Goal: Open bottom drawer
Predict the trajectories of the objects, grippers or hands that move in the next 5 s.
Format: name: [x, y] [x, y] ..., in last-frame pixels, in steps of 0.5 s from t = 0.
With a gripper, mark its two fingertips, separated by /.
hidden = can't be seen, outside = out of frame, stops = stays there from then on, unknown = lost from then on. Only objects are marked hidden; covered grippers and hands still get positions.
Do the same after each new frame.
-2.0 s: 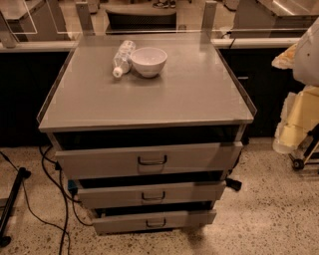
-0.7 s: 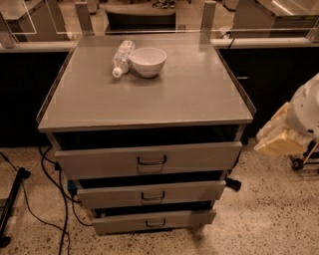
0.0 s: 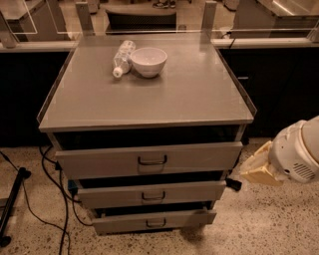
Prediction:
white gripper with yellow fingers: [241, 168]/[241, 174] [245, 168]/[245, 175] [246, 168]/[243, 201] [247, 171]/[238, 236] [238, 191]/[233, 253] [236, 195]/[233, 253] [230, 207]/[228, 253] [220, 211]/[220, 253] [216, 217]/[218, 253] [210, 217]/[212, 253] [198, 215]/[201, 253]

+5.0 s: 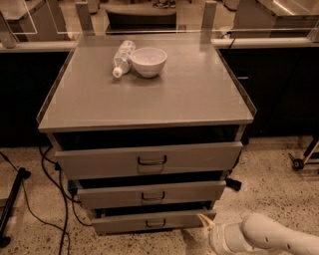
white gripper with yellow fingers: [198, 215]/[201, 253] [192, 215]/[194, 253] [192, 217]/[195, 253] [191, 216]/[194, 253] [191, 215]/[194, 253] [192, 212]/[195, 253] [192, 209]/[196, 253] [194, 206]/[196, 253] [194, 204]/[196, 250] [194, 203]/[194, 246] [194, 203]/[193, 244]

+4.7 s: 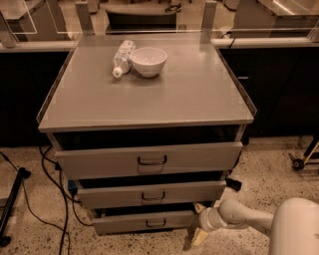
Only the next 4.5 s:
gray drawer with dark handle: [154, 220] [154, 220] [154, 220] [154, 220] [154, 220] [154, 221] [154, 222] [155, 225] [155, 228] [155, 231]
white gripper with yellow fingers: [194, 203]/[193, 245] [194, 203]/[193, 243] [194, 203]/[193, 244] [193, 204]/[193, 245] [192, 204]/[192, 247] [194, 206]/[194, 249] [195, 209]/[196, 251] [198, 213]/[200, 253] [201, 218]/[205, 253] [204, 227]/[213, 253]

